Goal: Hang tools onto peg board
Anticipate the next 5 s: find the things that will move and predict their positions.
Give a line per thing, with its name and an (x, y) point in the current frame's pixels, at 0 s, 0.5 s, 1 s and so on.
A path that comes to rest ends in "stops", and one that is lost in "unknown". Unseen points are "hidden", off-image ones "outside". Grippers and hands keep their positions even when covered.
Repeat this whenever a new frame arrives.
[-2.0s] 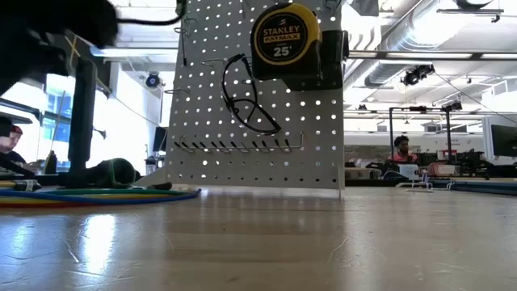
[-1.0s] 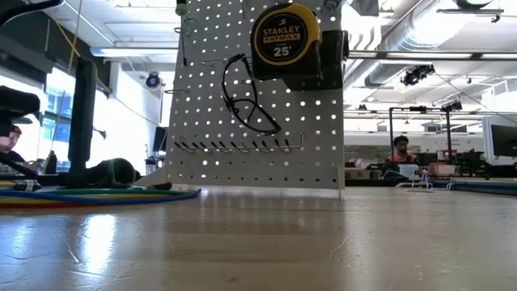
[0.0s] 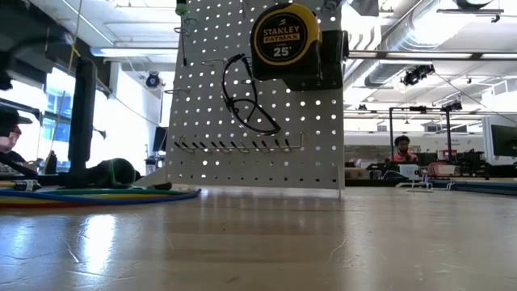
multicolored cable bundle: (87, 195) (87, 195) (87, 195) (87, 195) (87, 195) (87, 195) (87, 195) (87, 195) (87, 195) (94, 194) (129, 188)

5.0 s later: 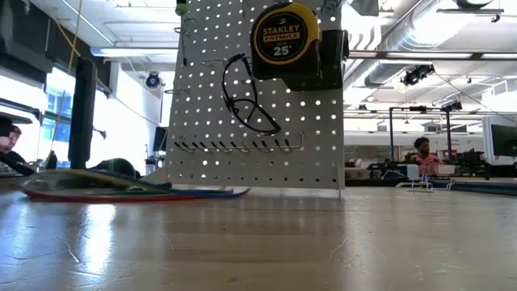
multicolored cable bundle: (129, 188) (135, 190) (139, 192) (139, 192) (139, 192) (136, 189) (119, 188) (99, 196) stops

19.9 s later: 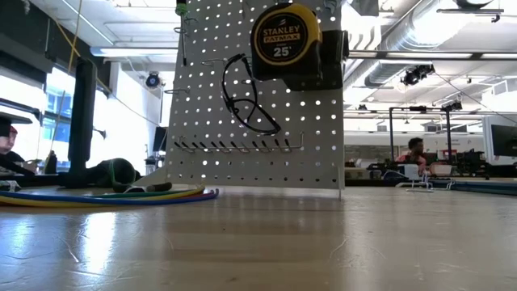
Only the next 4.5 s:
white pegboard: (258, 95) (258, 95) (258, 95) (258, 95) (258, 95) (262, 95) (269, 95) (263, 95) stops
yellow and black tape measure: (286, 42) (286, 42) (286, 42) (286, 42) (286, 42) (286, 43) (290, 43) (304, 37) (311, 34) (311, 34)
green-handled screwdriver: (182, 20) (182, 20) (182, 20) (183, 20) (185, 20) (190, 20) (197, 20) (186, 12) (178, 16) (178, 16)

